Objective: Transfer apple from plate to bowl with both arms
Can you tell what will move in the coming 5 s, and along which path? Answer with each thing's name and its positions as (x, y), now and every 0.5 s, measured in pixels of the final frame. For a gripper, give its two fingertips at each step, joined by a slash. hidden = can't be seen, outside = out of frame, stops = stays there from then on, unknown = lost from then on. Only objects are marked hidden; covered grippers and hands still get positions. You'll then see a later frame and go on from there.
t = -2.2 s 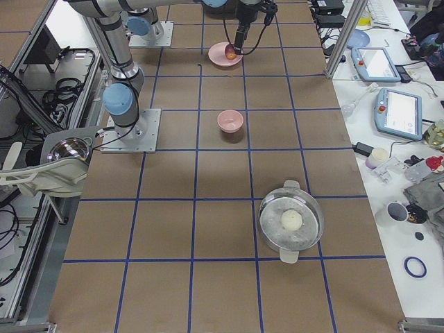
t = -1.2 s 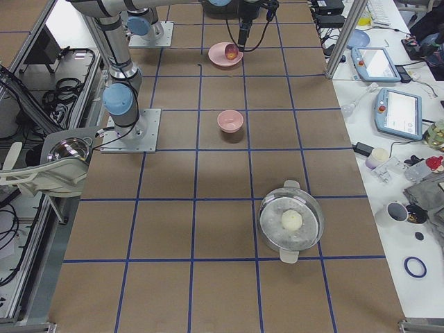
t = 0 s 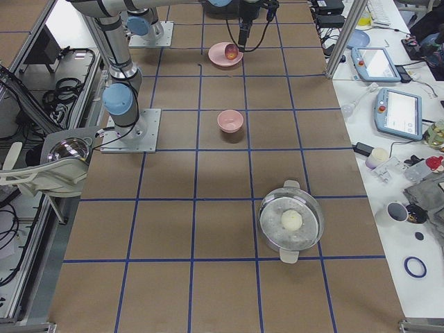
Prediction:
robot's left gripper: outside outside outside outside outside outside outside outside/(240, 7) (237, 21)/(237, 30) (234, 36)/(234, 44) (232, 41)/(233, 50)

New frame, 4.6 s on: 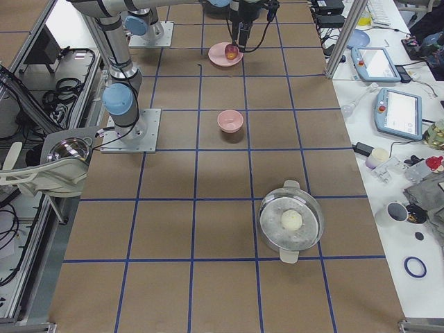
red apple: (231, 51) (231, 51) (231, 51) (233, 48) (237, 41) (241, 33) (243, 29) stops
robot's left gripper: (233, 37)/(234, 45) (232, 42)/(232, 51) (231, 49)/(231, 57) (232, 48)/(231, 55) (239, 35)/(239, 42) (244, 27)/(245, 34) (242, 30)/(243, 37) stops
robot's right gripper: (246, 39)/(242, 52) (246, 39)/(242, 52) (246, 39)/(242, 52) (246, 39)/(242, 52) (246, 39)/(242, 52) (246, 39)/(242, 52) (248, 41)/(244, 54) (249, 74)/(246, 90) (244, 107)/(241, 124) (236, 117)/(234, 132) (232, 125)/(230, 134)

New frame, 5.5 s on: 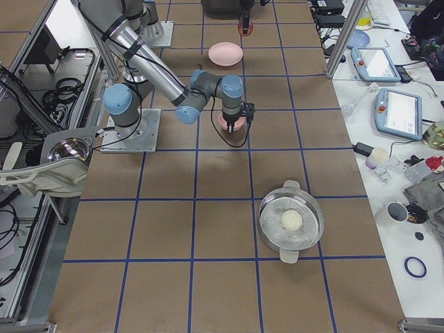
small pink bowl: (231, 121) (231, 107) (230, 94) (230, 80) stops
robot's left gripper: (244, 27)/(245, 34) (244, 27)/(245, 33) (244, 26)/(245, 32) (244, 25)/(245, 31) (244, 25)/(245, 32) (244, 25)/(245, 32) (240, 36)/(241, 42) (237, 48)/(239, 54) (238, 56)/(240, 61) (238, 65)/(241, 71) (233, 73)/(237, 79)
robot's right gripper: (231, 130)/(231, 131) (235, 123)/(235, 123) (234, 96)/(234, 97) (230, 89)/(230, 90) (235, 82)/(235, 90) (239, 73)/(238, 88) (239, 73)/(238, 87) (240, 72)/(240, 86) (243, 74)/(242, 88) (250, 70)/(248, 84) (248, 51)/(246, 65)

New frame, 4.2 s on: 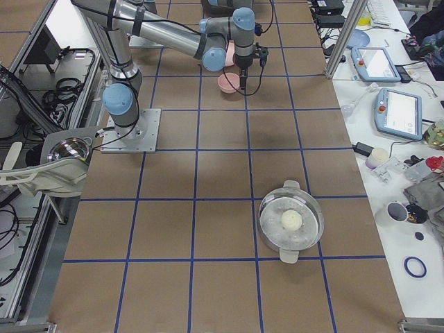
robot's left gripper: (238, 59)/(241, 64) (236, 68)/(240, 74) (233, 74)/(236, 80) (231, 76)/(235, 83) (232, 74)/(236, 82) (234, 72)/(237, 80) (243, 57)/(244, 65) (249, 41)/(252, 47) (249, 28)/(250, 33) (245, 0)/(246, 8) outside
robot's right gripper: (245, 75)/(243, 89) (250, 63)/(248, 77) (247, 49)/(245, 64) (247, 48)/(245, 63) (247, 48)/(245, 63) (247, 49)/(245, 63) (247, 49)/(245, 63) (248, 48)/(246, 63) (248, 48)/(246, 63) (254, 45)/(252, 59) (259, 38)/(258, 52)

